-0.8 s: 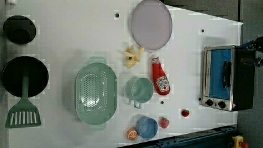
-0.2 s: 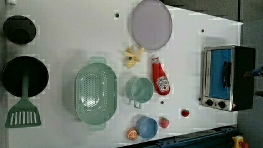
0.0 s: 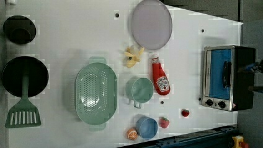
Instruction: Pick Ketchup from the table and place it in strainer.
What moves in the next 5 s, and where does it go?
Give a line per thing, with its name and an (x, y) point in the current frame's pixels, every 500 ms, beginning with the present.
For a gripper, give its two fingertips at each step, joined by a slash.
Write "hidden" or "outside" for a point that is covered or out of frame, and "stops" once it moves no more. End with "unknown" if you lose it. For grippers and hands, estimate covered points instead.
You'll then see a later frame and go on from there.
red ketchup bottle: (160, 76) (160, 76) (160, 76) (160, 76) (160, 77) (160, 77) (163, 75) (187, 77) (192, 78) (166, 82) (127, 91)
black robot gripper: (238, 71)/(249, 88) (200, 69)/(214, 76) (185, 76)/(195, 79) (173, 79)/(181, 81) (161, 82)/(171, 82) (156, 83)/(167, 84) (158, 82)/(169, 83) (181, 84)/(192, 86) (185, 86)/(196, 88) (159, 92)/(169, 93) (120, 102)/(130, 104)

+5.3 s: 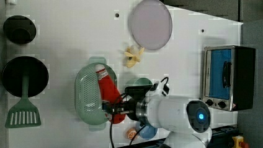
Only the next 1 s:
red ketchup bottle: (110, 95) (97, 97) (96, 97)
black robot gripper: (103, 107)/(113, 108) (88, 107)/(99, 108) (92, 101)/(104, 102)

